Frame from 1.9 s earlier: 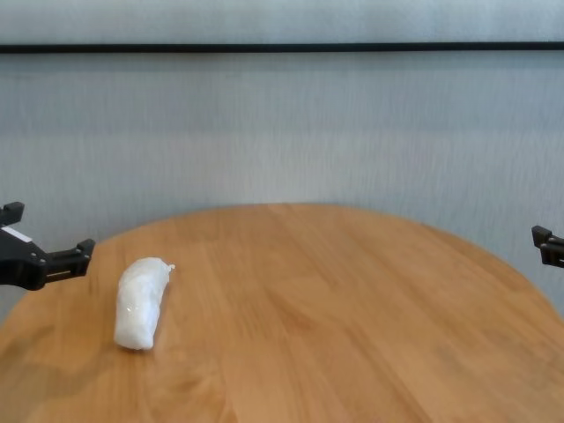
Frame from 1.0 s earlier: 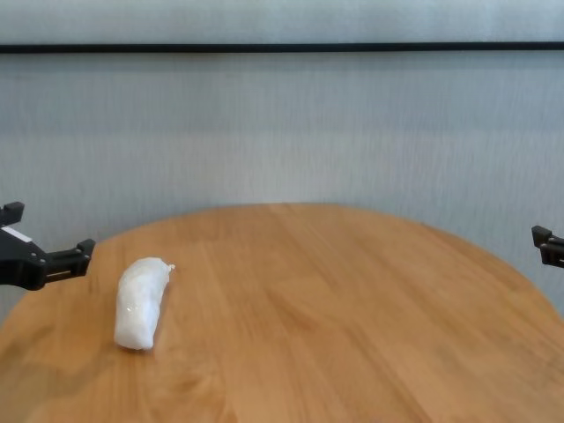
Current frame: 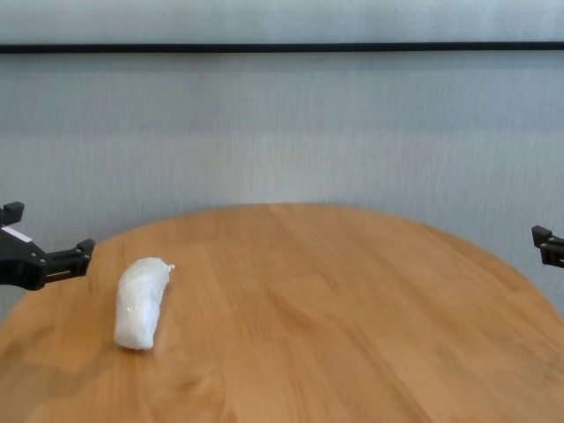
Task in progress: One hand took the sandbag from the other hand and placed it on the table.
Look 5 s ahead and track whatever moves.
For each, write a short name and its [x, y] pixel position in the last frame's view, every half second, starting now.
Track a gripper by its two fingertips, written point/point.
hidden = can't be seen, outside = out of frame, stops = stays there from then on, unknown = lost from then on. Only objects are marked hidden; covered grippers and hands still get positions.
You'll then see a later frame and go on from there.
robot's left gripper: [19, 194]/[85, 229] [16, 196]/[82, 230] [21, 188]/[87, 221] [31, 167]/[100, 191] [49, 162]/[119, 178] [75, 186]/[145, 201] [96, 222]/[166, 235] [93, 244]/[163, 257] [86, 262]/[156, 276] [90, 276]/[158, 291] [92, 283]/[158, 298]

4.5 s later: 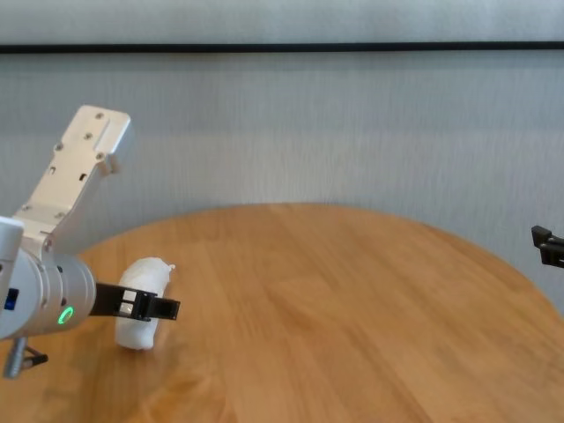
white plastic-wrapped sandbag: [141, 302] [141, 302] [141, 302] [141, 302] [141, 302] [145, 300] [148, 299] [149, 299] [149, 299] [150, 293] [160, 269]
robot's left gripper: [90, 276]/[158, 291] [92, 283]/[158, 298] [99, 288]/[163, 304] [103, 291]/[167, 307] [106, 291]/[163, 306] [114, 293]/[154, 303] [118, 294]/[149, 302] [120, 295]/[147, 302] [120, 295]/[146, 302] [120, 291]/[147, 298] [127, 267]/[153, 276]

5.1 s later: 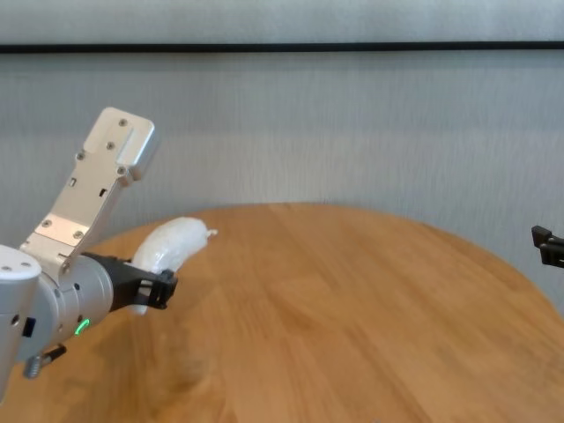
white plastic-wrapped sandbag: [164, 261] [179, 220] [217, 188] [256, 155] [296, 137] [335, 118] [346, 121] [355, 108] [353, 113] stops
robot's left gripper: [130, 260]/[156, 269] [151, 223]/[177, 232] [182, 186]/[208, 196] [219, 155]/[246, 166] [270, 130]/[297, 144] [298, 115]/[325, 129] [309, 115]/[337, 129] [318, 108]/[346, 121] stops

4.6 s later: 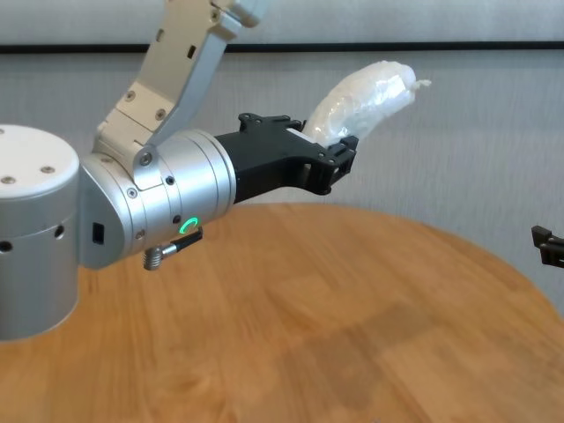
robot's right gripper: [515, 235]/outside [515, 235]/outside [511, 228]/outside [501, 198]/outside [489, 150]/[553, 127] [463, 111]/[522, 106] [428, 85]/[474, 103] [409, 72]/[444, 107] [394, 64]/[421, 111] [374, 68]/[398, 119] [354, 69]/[378, 121]

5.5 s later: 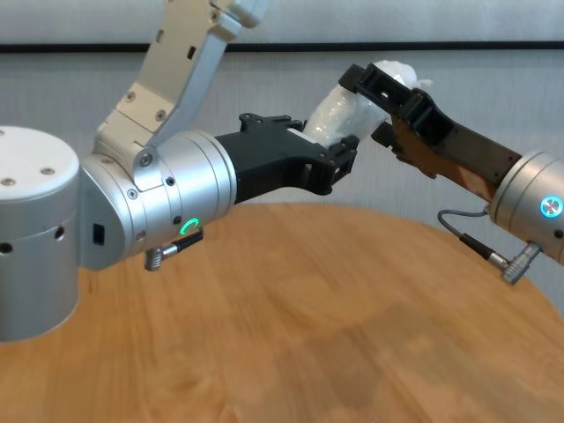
robot's left gripper: [316, 111]/[345, 125] [316, 111]/[345, 125] [316, 111]/[345, 125] [316, 111]/[345, 125] [316, 111]/[345, 125] [316, 111]/[345, 125] [316, 111]/[345, 125] [315, 109]/[347, 125] [306, 105]/[357, 130] [298, 101]/[365, 134] [300, 93]/[370, 126]
robot's right gripper: [345, 73]/[369, 124] [345, 75]/[368, 124] [347, 79]/[366, 118] [349, 83]/[365, 115] [350, 83]/[365, 115] [350, 83]/[365, 115] [350, 82]/[365, 114] [351, 80]/[366, 113] [353, 79]/[367, 112] stops

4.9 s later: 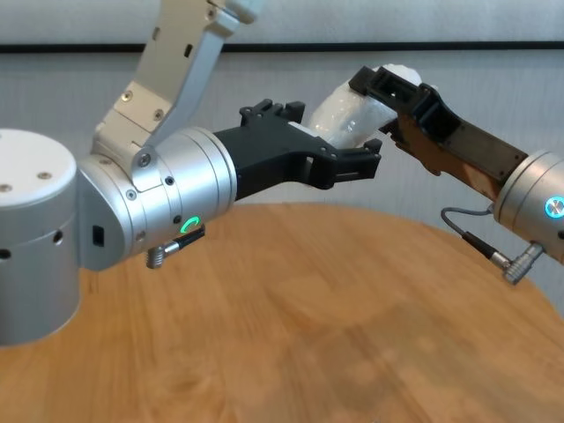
white plastic-wrapped sandbag: [355, 115] [367, 118] [380, 121] [381, 121] [380, 123] [377, 125] [378, 127] [427, 124] [466, 157] [502, 194] [523, 231]
robot's left gripper: [299, 94]/[369, 128] [301, 91]/[372, 124] [276, 96]/[345, 126] [213, 83]/[286, 102] [181, 87]/[259, 106] [168, 97]/[246, 121] stops
robot's right gripper: [355, 79]/[370, 112] [368, 80]/[383, 113] [379, 80]/[395, 113] [382, 81]/[398, 113] [381, 83]/[397, 115] [378, 85]/[394, 116] [379, 87]/[397, 118] [411, 90]/[432, 117] [447, 116]/[472, 136] [470, 158]/[499, 173] [482, 196]/[514, 203]

